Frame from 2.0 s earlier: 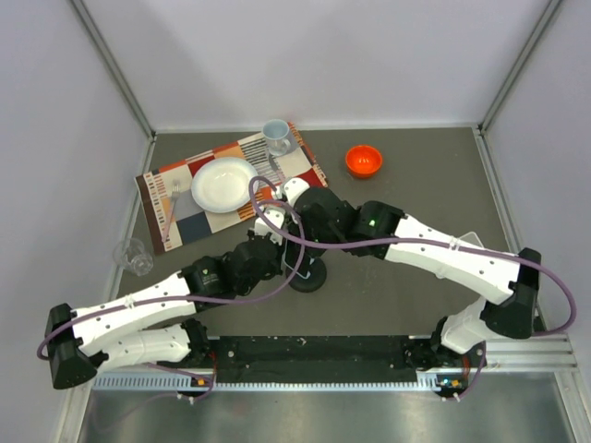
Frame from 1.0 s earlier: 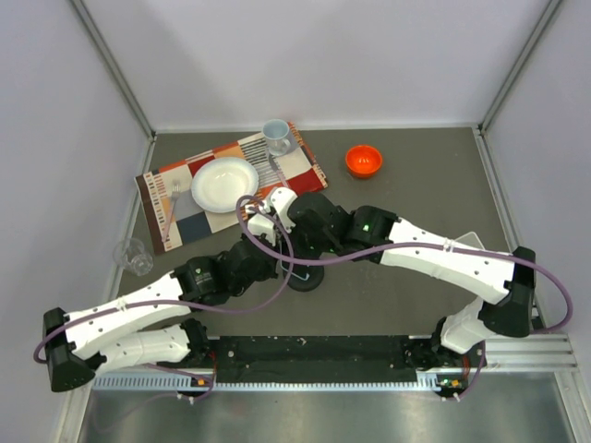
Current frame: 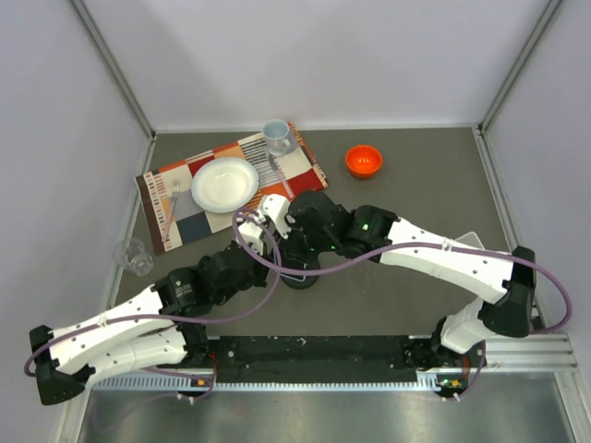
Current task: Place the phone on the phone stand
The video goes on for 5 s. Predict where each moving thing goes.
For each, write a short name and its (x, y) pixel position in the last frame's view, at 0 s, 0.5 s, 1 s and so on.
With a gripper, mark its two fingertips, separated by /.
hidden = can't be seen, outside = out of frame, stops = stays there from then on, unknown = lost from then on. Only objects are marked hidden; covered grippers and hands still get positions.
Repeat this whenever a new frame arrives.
phone with light blue case: (293, 257) (295, 246) (300, 233) (305, 242) (310, 245) (313, 242) (312, 241) (307, 241) (303, 241) (300, 243) (310, 237)
black round-base phone stand: (299, 268) (300, 259) (303, 247) (303, 252) (304, 254) (305, 255) (304, 256) (302, 255) (301, 255) (298, 256) (308, 252)
robot's left gripper: (272, 260)/(272, 260) (272, 263)/(272, 263) (257, 258)/(275, 262) (266, 237)/(287, 243) (290, 238)/(302, 247) (301, 240)/(308, 246) (298, 242)/(303, 247) (290, 244)/(296, 248) (287, 245)/(294, 249) (255, 234)/(278, 242) (248, 237)/(270, 246)
robot's right gripper: (291, 249)/(292, 248) (293, 236)/(294, 235) (300, 226)/(301, 224) (306, 239)/(306, 237) (309, 238)/(309, 236) (311, 234)/(311, 233) (309, 232)/(309, 231) (300, 234)/(301, 229) (298, 235)/(300, 226) (293, 235)/(296, 223) (298, 237)/(299, 232)

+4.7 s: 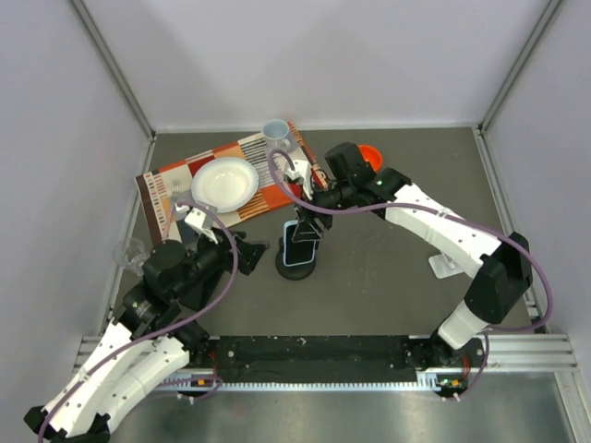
phone with light blue case: (299, 244) (320, 231) (357, 209) (401, 181) (411, 163) (399, 161) (381, 169) (335, 182) (318, 189) stops
black round-base phone stand: (296, 257) (318, 248) (356, 230) (400, 202) (406, 183) (391, 180) (374, 187) (329, 201) (315, 206) stops
robot's left gripper: (246, 233)/(268, 242) (249, 238)/(270, 247) (261, 239)/(280, 251) (280, 247)/(297, 258) (290, 239)/(306, 253) (295, 236)/(310, 250) (296, 235)/(310, 249) (296, 234)/(310, 248) (294, 232)/(308, 246) (291, 231)/(307, 244) (286, 229)/(302, 243)
robot's right gripper: (293, 238)/(296, 224) (300, 234)/(300, 232) (372, 195)/(373, 194) (411, 167)/(412, 166) (413, 156)/(413, 155) (403, 153)/(404, 152) (392, 162)/(392, 161) (333, 179)/(333, 178) (316, 182)/(316, 181) (314, 190)/(313, 179) (314, 180)/(333, 165)

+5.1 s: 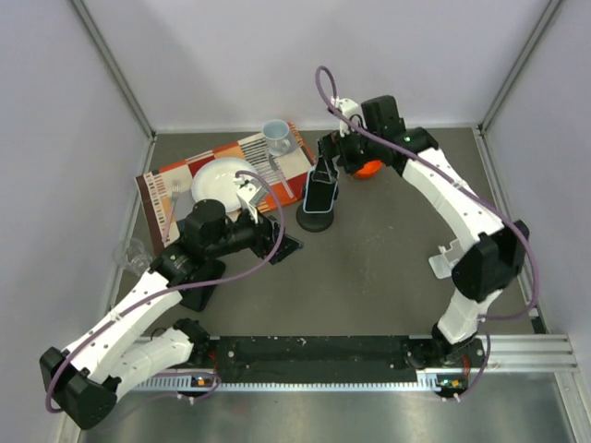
robot's right gripper: (313, 178)/(335, 164) (303, 172)/(336, 168) (298, 174)/(333, 169) (309, 173)/(342, 168) (307, 176)/(333, 171) (303, 176)/(328, 170) (305, 176)/(331, 172) (299, 183)/(332, 175) (339, 180)/(377, 177) (397, 241)/(427, 253) (420, 255)/(448, 279)

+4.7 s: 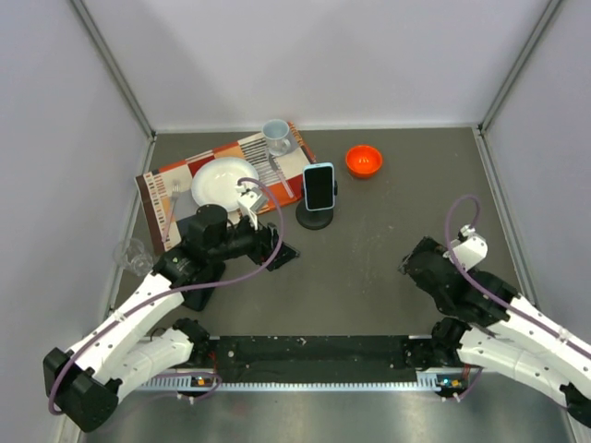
white folding phone stand: hidden hidden (457, 256) (457, 256) (458, 255) (429, 242) (389, 222) (369, 207) (362, 202) stops
robot's left gripper: (282, 239)/(299, 252) (283, 238)/(298, 252) (282, 238)/(297, 252) (279, 239)/(294, 254) (276, 238)/(293, 254) (274, 237)/(292, 254) (270, 236)/(289, 251) (266, 236)/(285, 250) (265, 236)/(285, 250) (265, 236)/(285, 250) (257, 236)/(280, 248)
robot's right gripper: (407, 259)/(436, 277) (448, 251)/(473, 279) (452, 236)/(476, 262) (451, 234)/(469, 260) (456, 240)/(467, 257) (439, 226)/(456, 239) (381, 218)/(399, 218) (361, 196)/(378, 196) stops

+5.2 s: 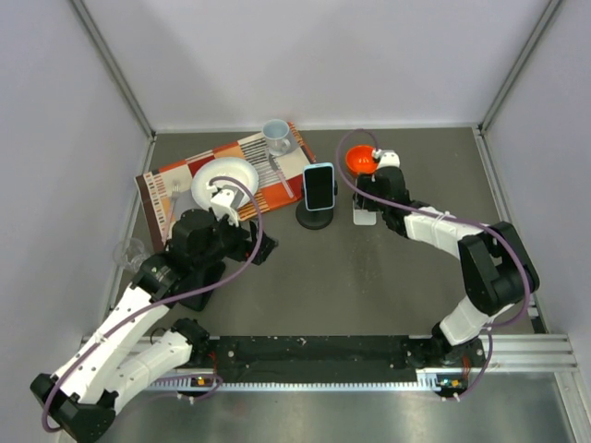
black phone: (202, 282) (202, 282) (202, 282) (202, 282) (202, 282) (204, 286) (207, 291) (211, 297) stops
robot's left gripper: (249, 233)/(275, 241) (227, 231)/(255, 229) (196, 241)/(228, 235) (180, 263)/(207, 248) (179, 268)/(203, 250) (210, 272)/(227, 249) (208, 283)/(226, 257) (208, 306)/(212, 274) (214, 309)/(214, 279) (215, 309)/(212, 281) (215, 313)/(212, 285)
robot's right gripper: (357, 196)/(375, 195) (352, 196)/(379, 195) (358, 204)/(385, 200) (358, 225)/(384, 219) (357, 231)/(381, 223) (357, 231)/(380, 224) stops

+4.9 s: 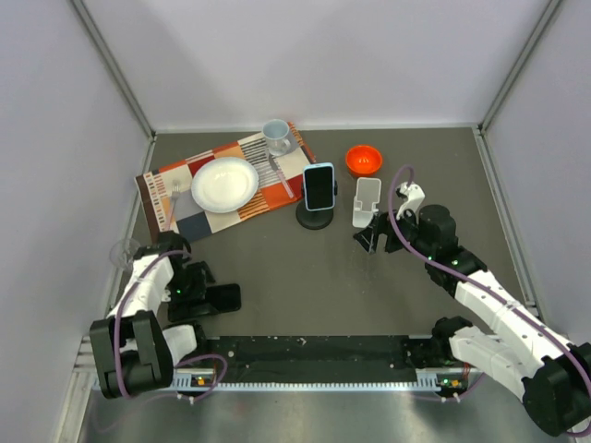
black phone: (212, 300) (212, 300) (213, 301) (212, 299) (219, 286) (236, 272) (251, 265) (256, 264) (291, 255) (315, 264) (316, 291)
robot's left gripper: (215, 312)/(212, 284) (217, 316)/(214, 288) (217, 315)/(215, 289) (217, 314)/(215, 289) (222, 302)/(222, 276) (245, 285)/(246, 258) (256, 279)/(256, 251) (257, 277)/(256, 249) (260, 270)/(264, 240) (271, 234)/(284, 224) (298, 247)/(301, 268)
robot's right gripper: (354, 234)/(377, 227) (354, 236)/(377, 229) (354, 238)/(376, 231) (355, 242)/(377, 235) (344, 249)/(363, 241) (288, 258)/(306, 253) (266, 270)/(279, 264) (263, 264)/(264, 263) (281, 258)/(282, 257) (329, 260)/(330, 258) (331, 287)/(331, 286)

